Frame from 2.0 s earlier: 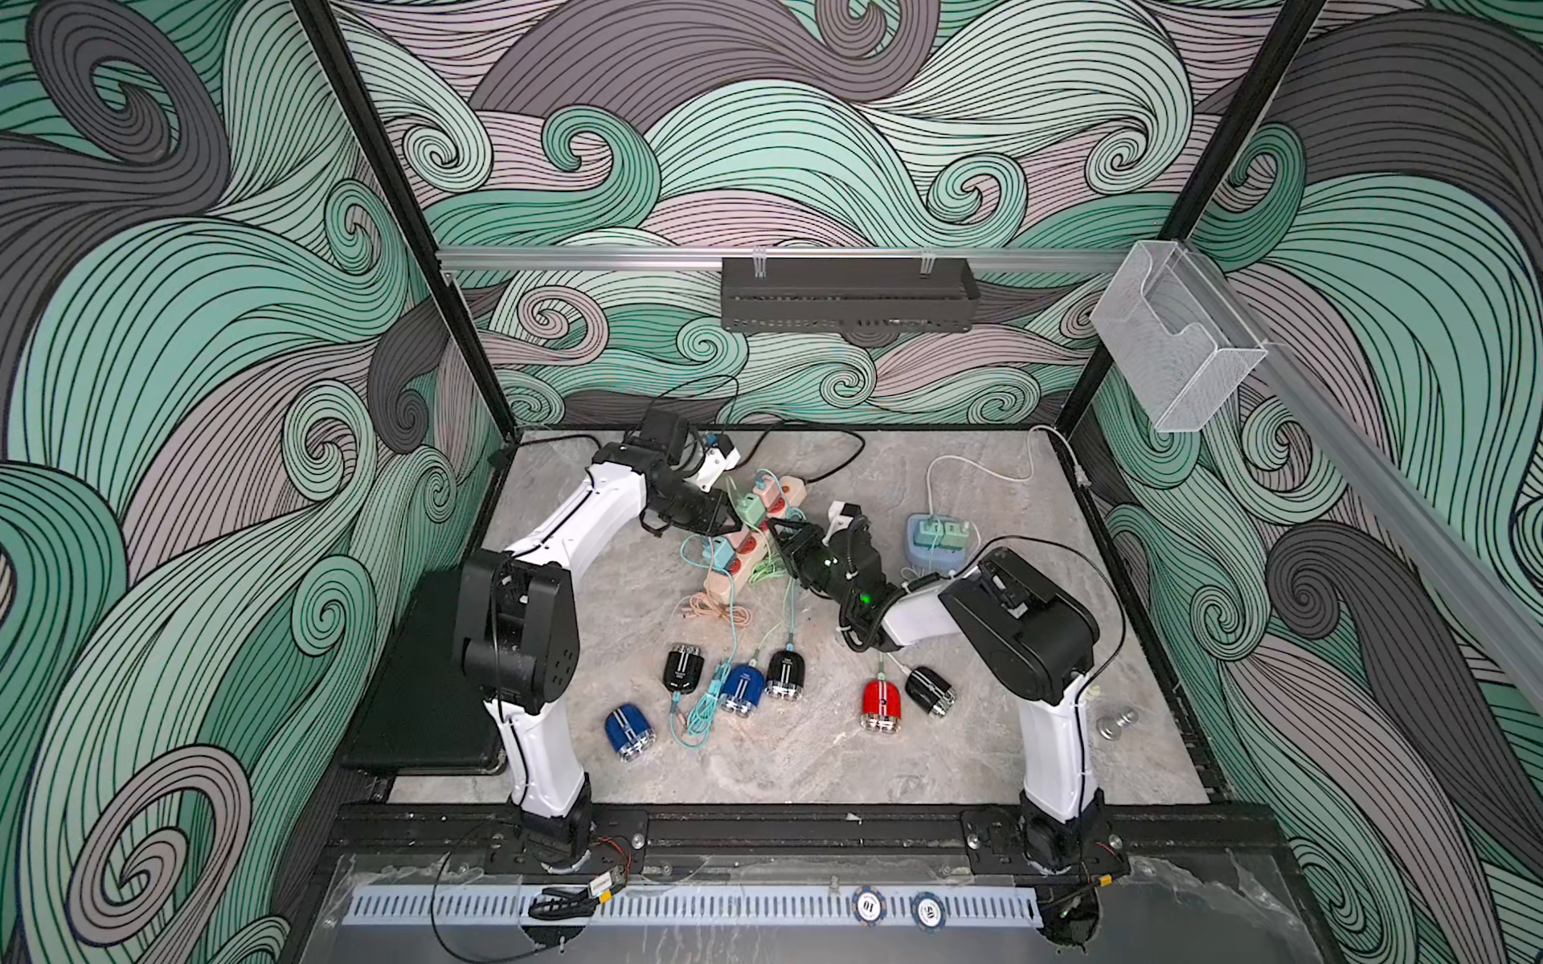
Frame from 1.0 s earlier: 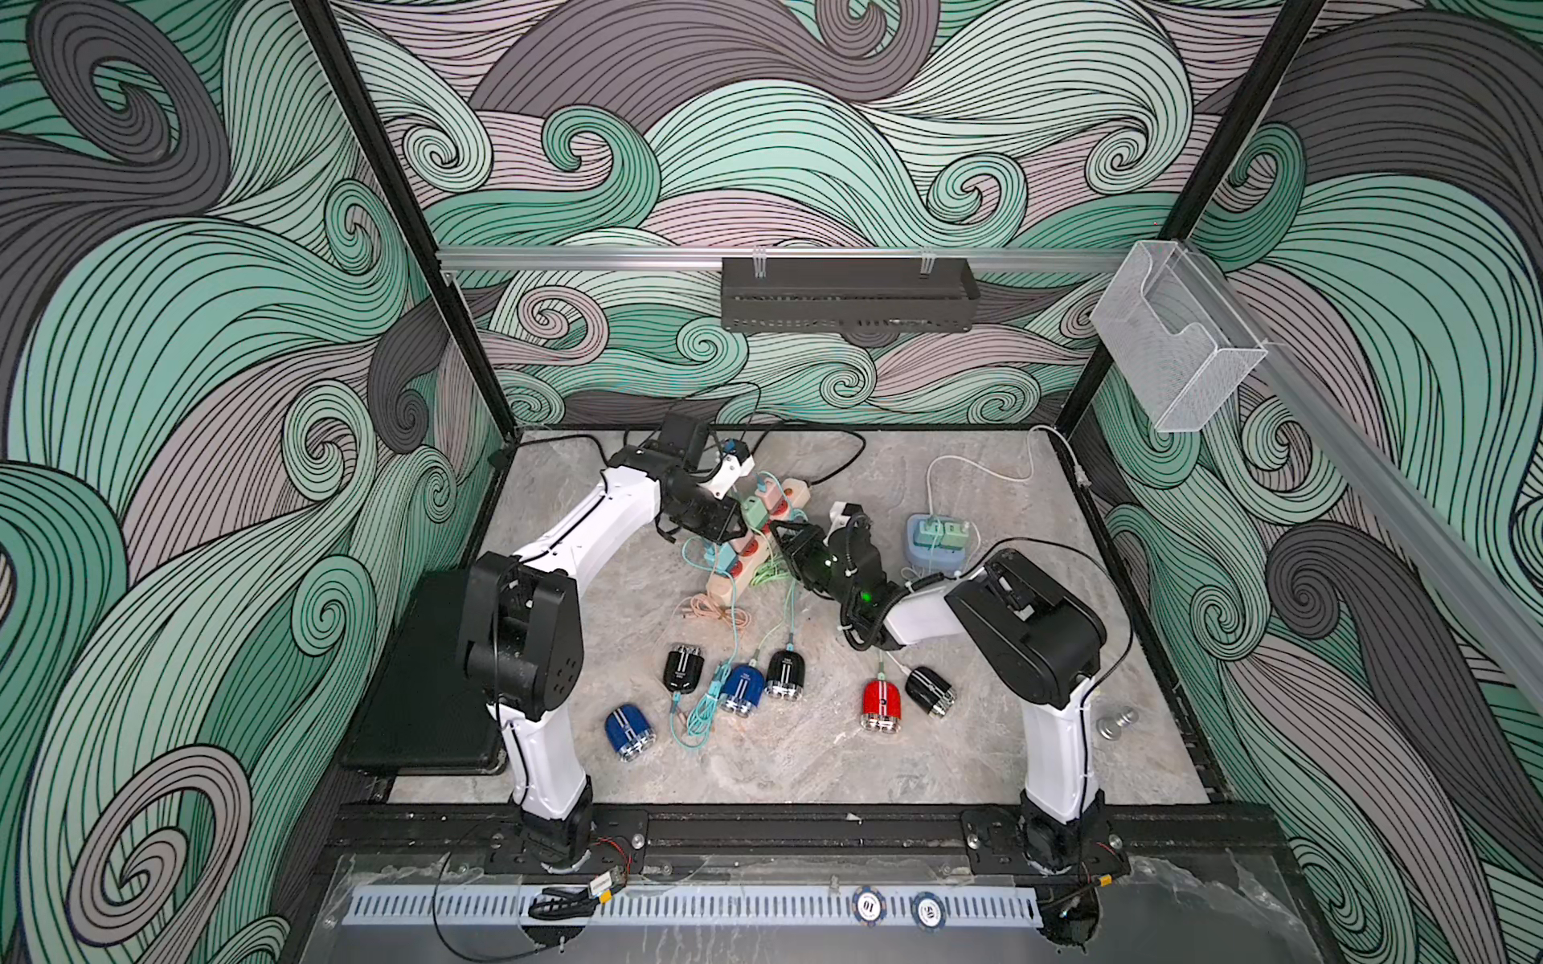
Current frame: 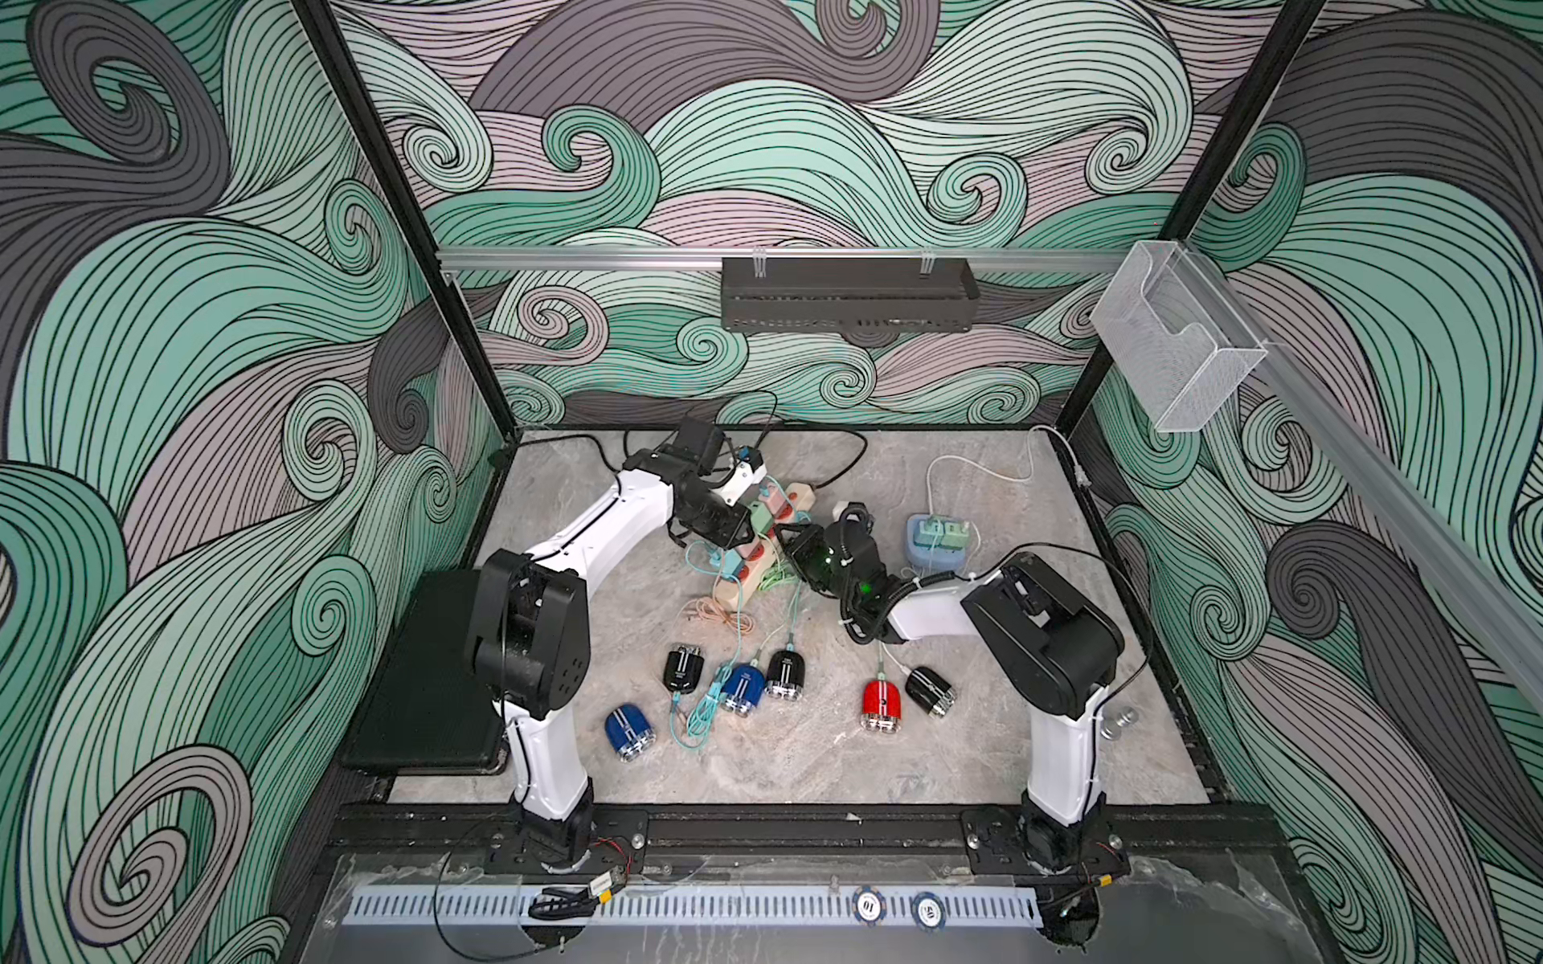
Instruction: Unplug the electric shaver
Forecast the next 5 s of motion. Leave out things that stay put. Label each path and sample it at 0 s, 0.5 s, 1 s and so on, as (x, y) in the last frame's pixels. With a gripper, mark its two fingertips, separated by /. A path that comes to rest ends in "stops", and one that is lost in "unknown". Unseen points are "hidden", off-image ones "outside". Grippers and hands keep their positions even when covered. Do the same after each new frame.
beige power strip with red sockets: (762, 547) (764, 544) (764, 546) (780, 560) (792, 568) (785, 556) (775, 546) stops
pink charger plug: (743, 537) (743, 536) (743, 537) (741, 537) (734, 531) (704, 520) (644, 576) (618, 629) (630, 644) stops
bundled pink cable: (718, 615) (718, 615) (718, 617) (728, 618) (723, 604) (691, 571) (646, 624) (633, 668) stops
teal charger plug: (726, 562) (724, 560) (723, 563) (739, 574) (750, 582) (743, 575) (734, 565) stops
robot's left gripper: (743, 534)/(753, 539) (735, 531)/(744, 535) (732, 533)/(741, 536) (746, 543)/(755, 549) (715, 519)/(725, 523) (698, 501)/(710, 505) (629, 562)/(644, 565) (604, 631)/(622, 632) (615, 596)/(664, 591) (676, 572)/(719, 564) (705, 560)/(737, 556)

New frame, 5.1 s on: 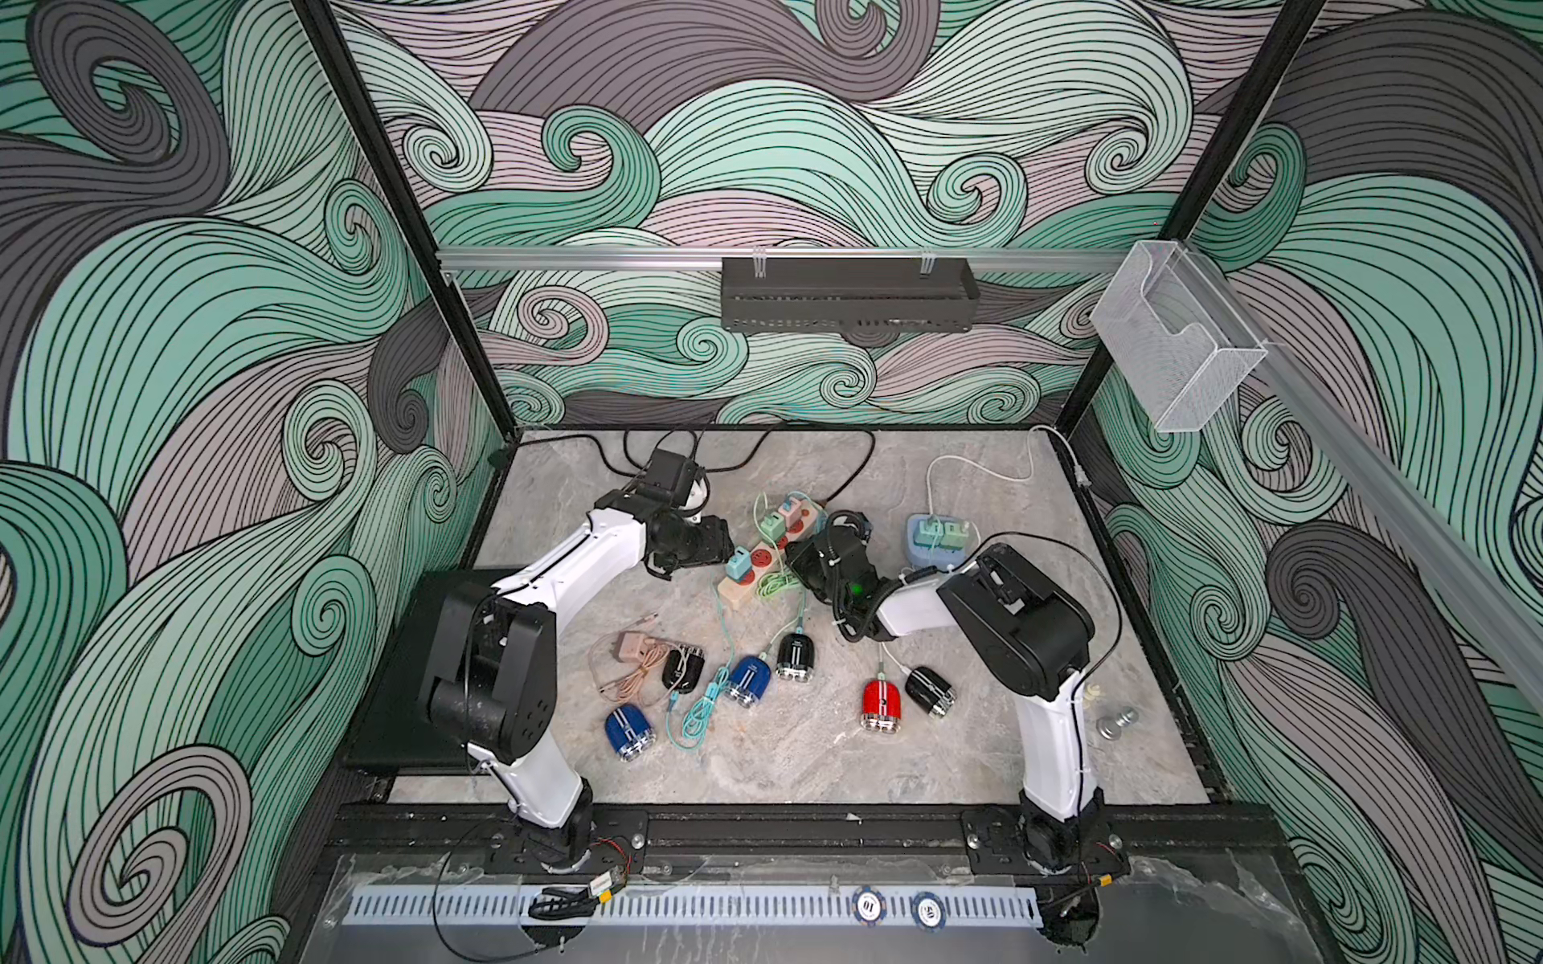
black electric shaver: (682, 668) (682, 668) hidden hidden hidden hidden hidden hidden (711, 646) (706, 655) (699, 678)
bundled teal cable: (702, 706) (702, 706) (702, 706) (702, 706) (702, 706) (710, 706) (730, 700) (745, 683) (761, 667) stops
blue electric shaver: (750, 680) (750, 680) (750, 680) (750, 680) (750, 680) (754, 677) (763, 669) (773, 659) (782, 650) stops
robot's left gripper: (699, 556)/(733, 552) (672, 565)/(711, 560) (663, 660)/(706, 654) (669, 733)/(718, 721) (662, 719)/(716, 708) (670, 731)/(722, 723) (746, 686)/(790, 676) (746, 652)/(792, 654) (721, 636)/(765, 663) (711, 623)/(754, 656) (698, 649)/(746, 675)
robot's right gripper: (786, 546)/(789, 550) (774, 549)/(777, 552) (785, 577)/(792, 579) (810, 595)/(822, 595) (826, 612)/(844, 610) (863, 622)/(885, 621) (859, 628)/(883, 626) (854, 627)/(872, 625) (841, 625)/(861, 623) stops

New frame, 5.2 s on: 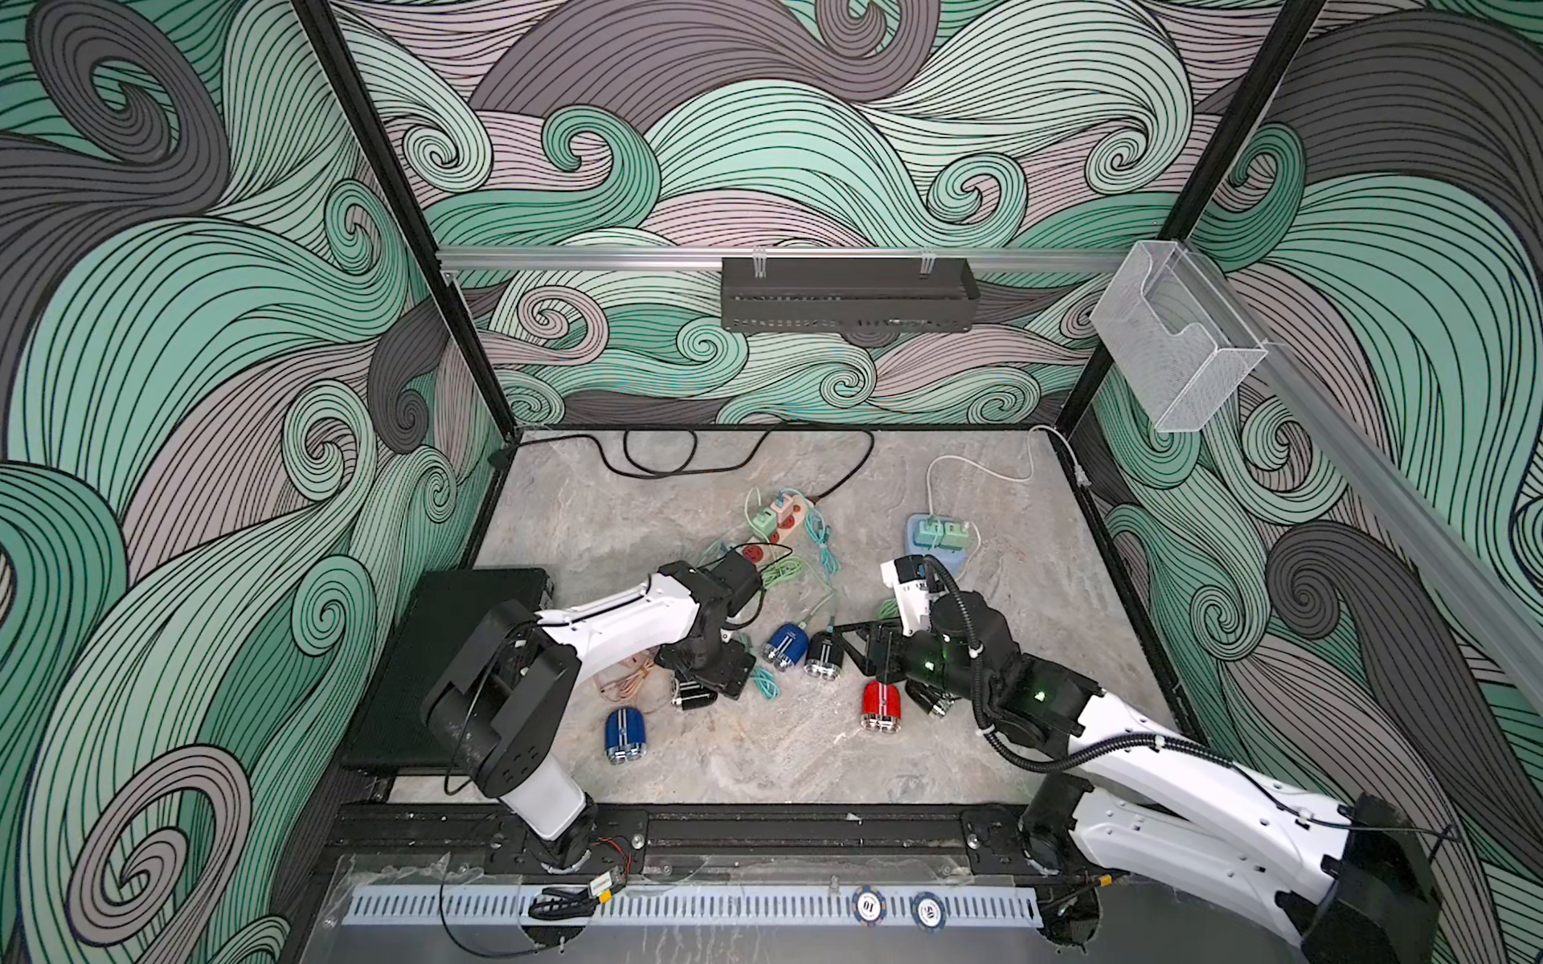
black electric shaver: (697, 687) (696, 713) (694, 740) (702, 759) (706, 769) (726, 749) (746, 729) (763, 711) (770, 701) stops
bundled teal cable: (757, 672) (762, 675) (767, 677) (759, 665) (759, 660) (768, 659) (777, 659) (784, 657) stops
robot's left gripper: (685, 669)/(735, 692) (687, 704)/(733, 722) (682, 723)/(731, 744) (689, 744)/(732, 766) (694, 753)/(731, 773) (699, 760)/(732, 780) (734, 707)/(766, 722) (750, 698)/(779, 713) (760, 685)/(788, 701) stops
robot's right gripper: (834, 632)/(854, 629) (833, 632)/(853, 629) (832, 635)/(852, 633) (829, 636)/(850, 634) (825, 638)/(848, 636) (826, 642)/(848, 640) (813, 649)/(829, 650) (819, 649)/(835, 651) (810, 661)/(823, 663) (780, 662)/(791, 664) (774, 667)/(778, 668)

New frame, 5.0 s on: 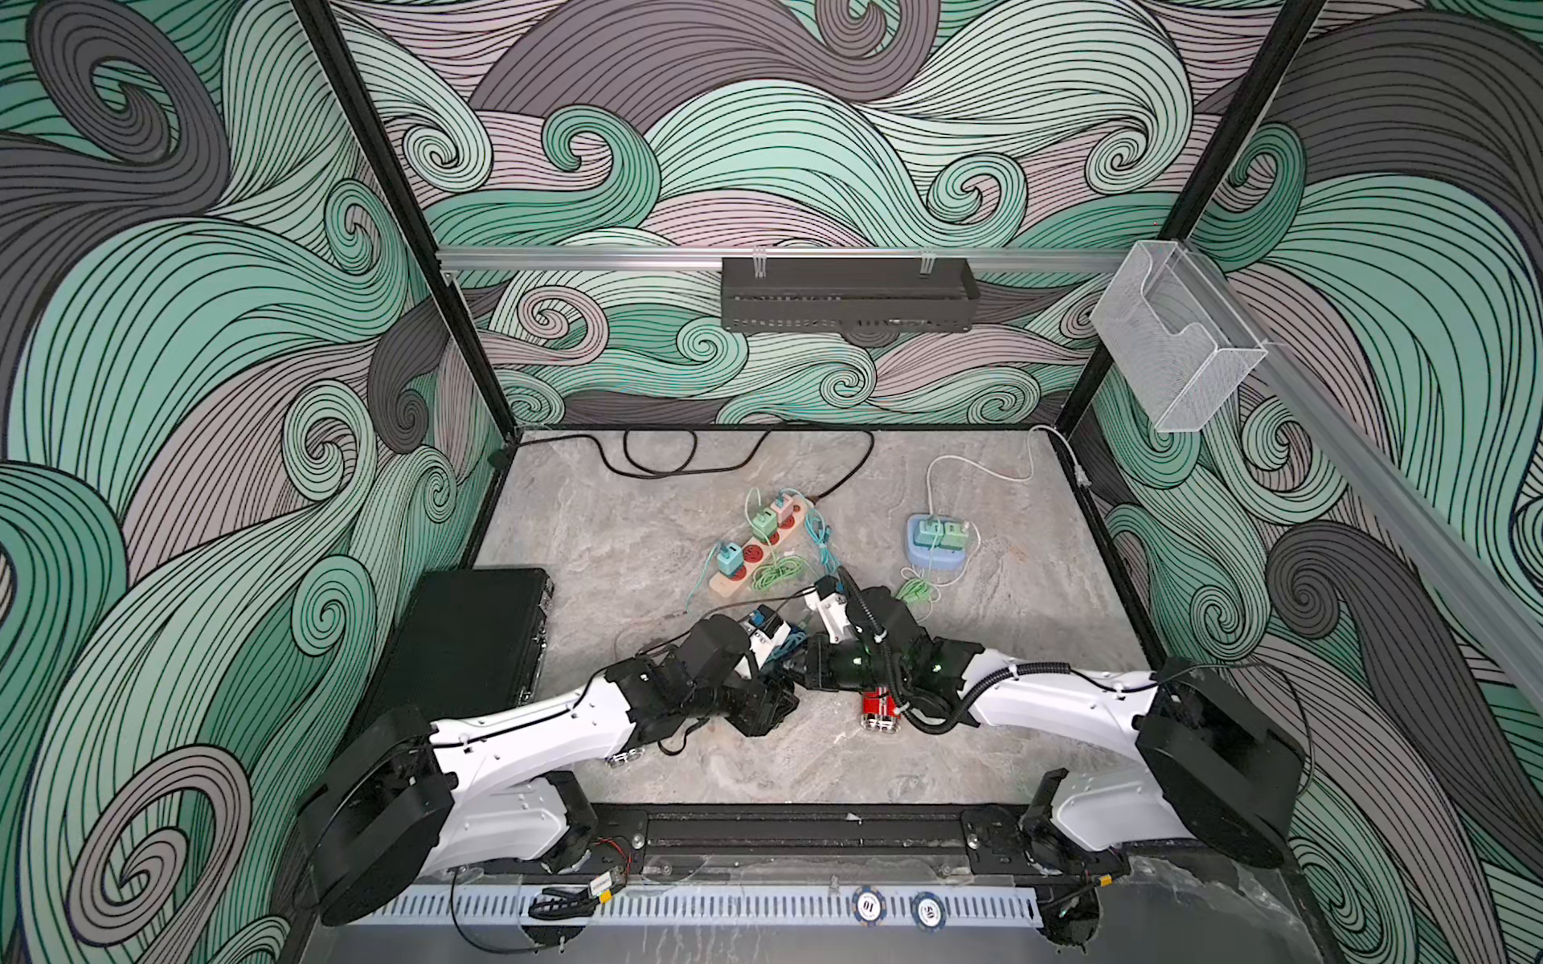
black electric shaver: (774, 704) (781, 704) (779, 704) (784, 704) (788, 707) (762, 725) (735, 742) hidden (690, 747) stops
bundled teal cable: (786, 648) (793, 648) (793, 646) (797, 645) (811, 642) (817, 633) (822, 624) (822, 624) (813, 631) (797, 638) (765, 651)
robot's left gripper: (769, 684)/(795, 704) (777, 678)/(802, 699) (774, 678)/(799, 699) (776, 681)/(802, 703) (787, 679)/(812, 701) (766, 696)/(792, 717) (724, 725)/(752, 743) (680, 730)/(716, 735) (674, 738)/(710, 741) (666, 725)/(728, 728) (641, 675)/(705, 669)
robot's right gripper: (774, 667)/(778, 668) (789, 662)/(790, 662) (787, 660)/(789, 660) (790, 662)/(791, 662) (803, 660)/(805, 660) (810, 645)/(812, 645) (807, 628)/(808, 629) (800, 642)/(802, 642) (790, 654)/(792, 654) (779, 659)/(781, 659) (732, 644)/(734, 644)

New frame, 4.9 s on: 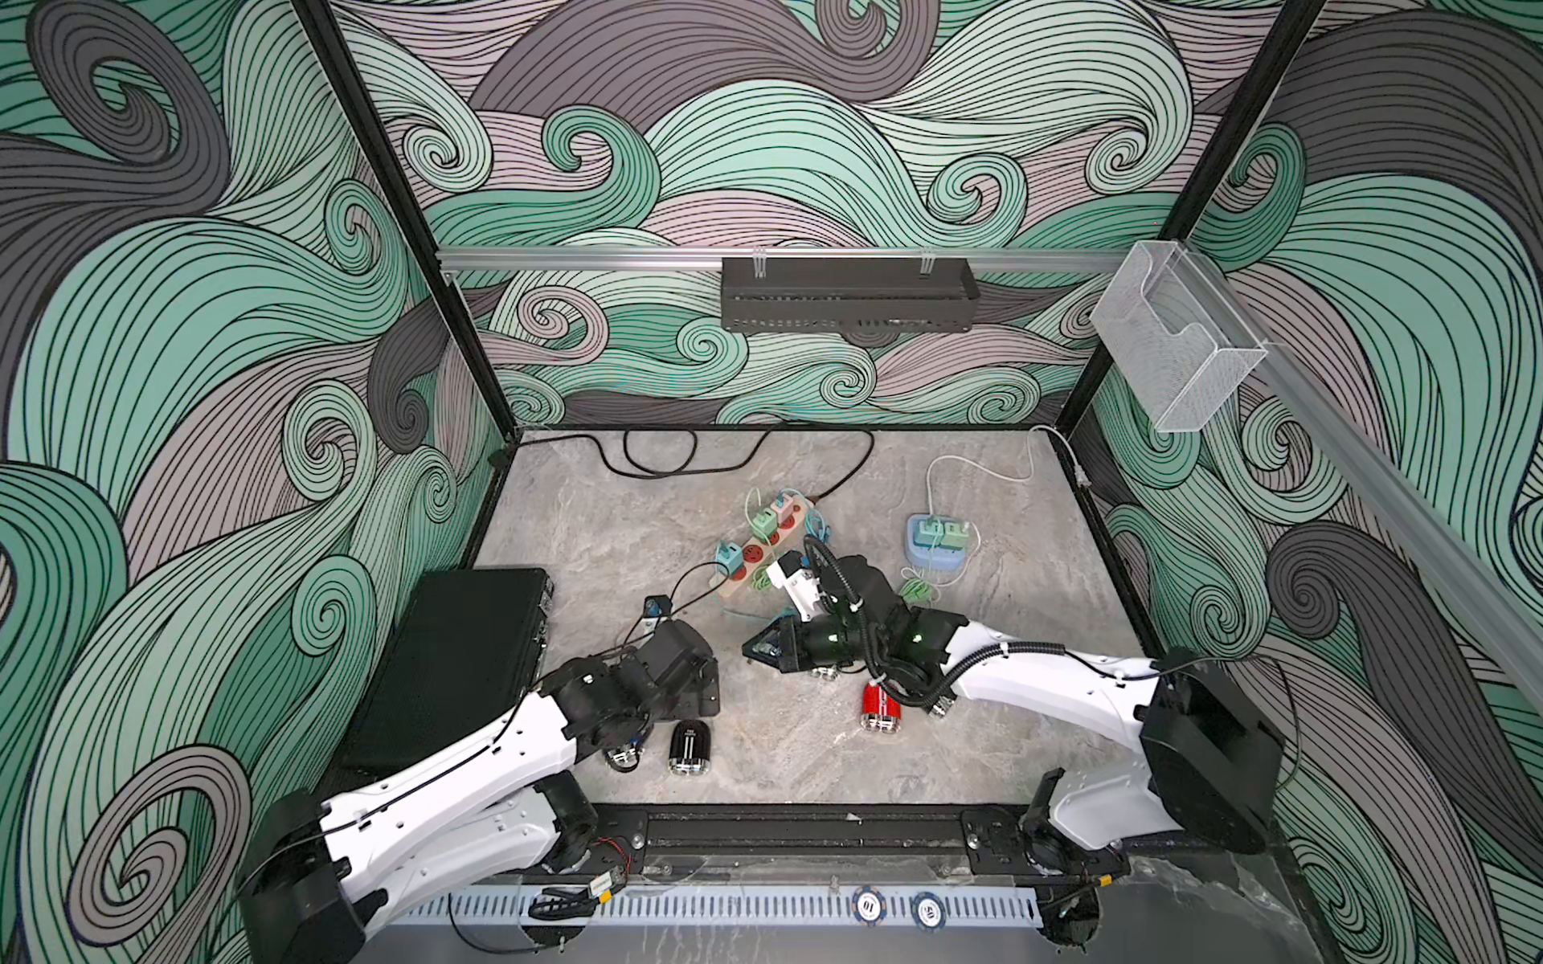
bundled teal cable: (771, 648) (738, 660) stops
robot's left gripper: (649, 682)/(713, 679) (650, 674)/(711, 667) (665, 638)/(726, 634) (668, 577)/(727, 575) (669, 574)/(723, 575) (690, 553)/(729, 557) (712, 556)/(739, 561) (730, 554)/(742, 557) stops
robot's right gripper: (744, 651)/(746, 651) (713, 633)/(731, 633) (743, 618)/(769, 616) (776, 584)/(802, 580) (796, 606)/(820, 602) (798, 604)/(822, 599) (800, 607)/(823, 603) (798, 603)/(818, 603) (778, 578)/(798, 590) (763, 568)/(779, 585) (761, 562)/(774, 581)

